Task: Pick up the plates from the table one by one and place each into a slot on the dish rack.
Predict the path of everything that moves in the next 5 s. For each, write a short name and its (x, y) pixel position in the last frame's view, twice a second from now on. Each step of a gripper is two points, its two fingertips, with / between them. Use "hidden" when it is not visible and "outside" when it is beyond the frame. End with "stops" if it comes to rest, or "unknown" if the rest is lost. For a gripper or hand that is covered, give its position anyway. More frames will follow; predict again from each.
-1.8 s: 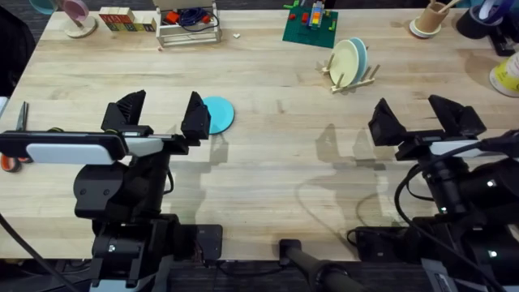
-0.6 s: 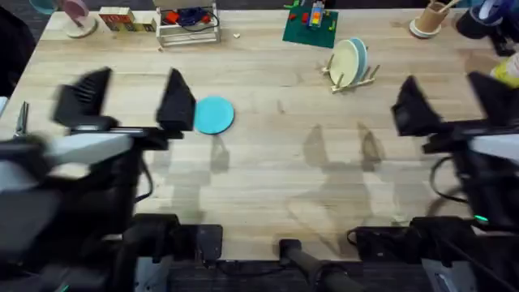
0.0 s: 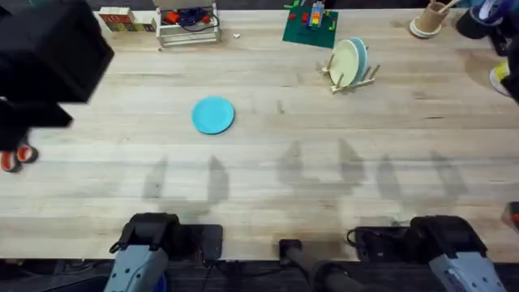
robot's left gripper: outside (17, 20)/(112, 18) (44, 22)/(128, 20) (45, 24)/(129, 22) (83, 43)/(108, 42) (111, 42)/(111, 42) (160, 32)/(160, 32) (168, 49)/(168, 49) (187, 70)/(187, 70) (196, 87)/(196, 87) (200, 99)/(200, 99)
robot's right gripper: outside (517, 23)/outside (467, 38)/outside stops

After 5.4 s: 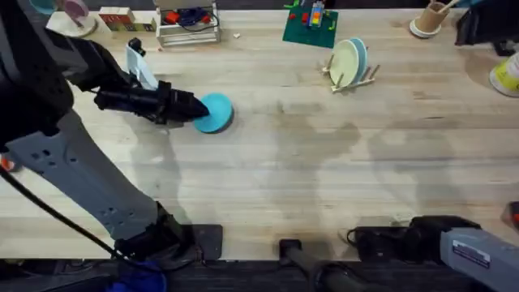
robot's right gripper: (466, 38)/outside (466, 38)/outside (467, 38)/outside (462, 39)/outside (408, 39)/(455, 47) (325, 38)/(360, 52) (265, 62)/(299, 68) (232, 86)/(265, 87) (218, 94)/(250, 97) (208, 99)/(239, 104) (204, 100)/(235, 106)

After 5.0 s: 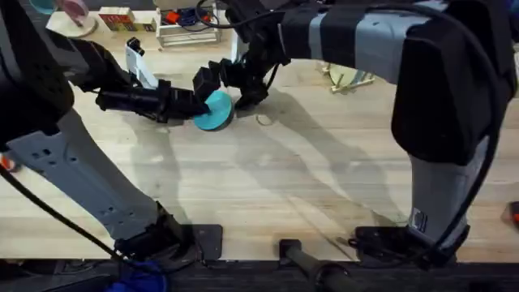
turquoise plate: (212, 110) (211, 109) (210, 108) (210, 108) (224, 108) (262, 96) (294, 65) (351, 43) (405, 29) (426, 21) (440, 12)
robot's left gripper: (206, 108)/(206, 108) (206, 107)/(206, 107) (204, 105)/(204, 105) (204, 106)/(204, 106) (200, 110)/(200, 110) (172, 88)/(172, 88) (169, 100)/(169, 100) (139, 88)/(139, 88) (124, 89)/(144, 89) (105, 91)/(163, 90) (106, 92)/(163, 92)
robot's right gripper: (204, 100)/(235, 106) (205, 101)/(234, 106) (218, 105)/(219, 105) (219, 106)/(219, 106) (231, 109)/(231, 109) (269, 95)/(269, 95) (303, 59)/(304, 58) (358, 38)/(358, 38) (422, 23)/(422, 23) (443, 15)/(443, 15) (457, 11)/(457, 11)

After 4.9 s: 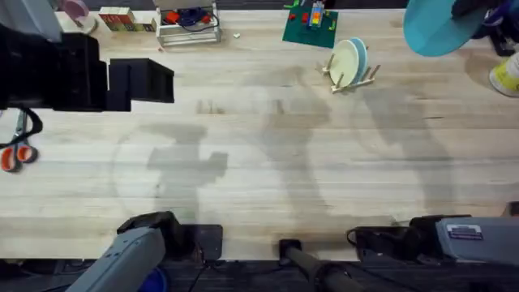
turquoise plate: (445, 15) (428, 5) (412, 9) (404, 13) (402, 14) (400, 17) (387, 24) (379, 31) (375, 40) stops
robot's right gripper: (462, 12)/(462, 11) outside (423, 5)/(423, 5) (416, 7)/(416, 7) (416, 8)/(416, 8) (415, 10)/(415, 10) (399, 20)/(399, 20) (389, 30)/(389, 30) (385, 39)/(385, 39) stops

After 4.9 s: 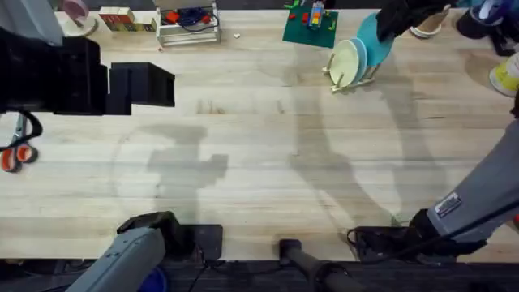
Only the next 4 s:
turquoise plate: (375, 39) (371, 50) (369, 56) (367, 61) (364, 61) stops
robot's right gripper: (384, 37)/(384, 37) (378, 48)/(378, 48) (377, 51)/(377, 51) (375, 60)/(375, 60) (372, 60)/(377, 59) (365, 55)/(395, 49) (389, 27)/(435, 16) (422, 21)/(480, 7) (448, 32)/(514, 16)

